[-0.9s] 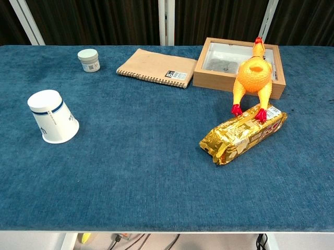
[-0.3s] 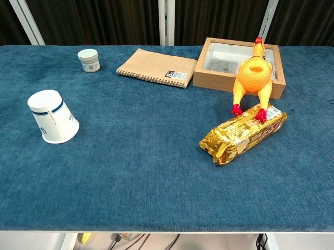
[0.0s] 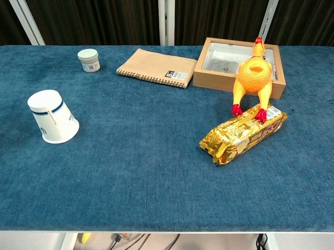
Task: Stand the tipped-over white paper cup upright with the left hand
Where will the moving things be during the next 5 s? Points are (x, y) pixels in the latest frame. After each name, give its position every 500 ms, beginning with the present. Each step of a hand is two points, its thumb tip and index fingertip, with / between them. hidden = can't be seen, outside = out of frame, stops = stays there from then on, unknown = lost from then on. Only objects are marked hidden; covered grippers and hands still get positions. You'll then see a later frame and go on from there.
white paper cup: (54, 117) (54, 117) (54, 117) (56, 113) (62, 106) (68, 105) (61, 108) (54, 111) (54, 111) (54, 111) (58, 109)
left robot hand: outside (7, 118)/(55, 53) (35, 127)/(79, 81) (42, 120)/(66, 92) (51, 114)/(67, 87) (56, 117)/(72, 87) (51, 121)/(71, 75) (47, 127)/(76, 73) (56, 125)/(78, 84) (58, 127)/(76, 93) (66, 123)/(78, 96)

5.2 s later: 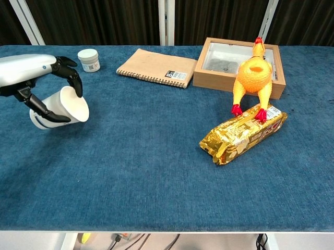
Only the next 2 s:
white paper cup: (60, 108) (64, 68) (61, 79) (61, 87) (58, 86)
left robot hand: (70, 120)/(80, 96) (70, 72)/(72, 47) (66, 80)/(65, 57) (66, 89)/(65, 63) (63, 90)/(61, 48)

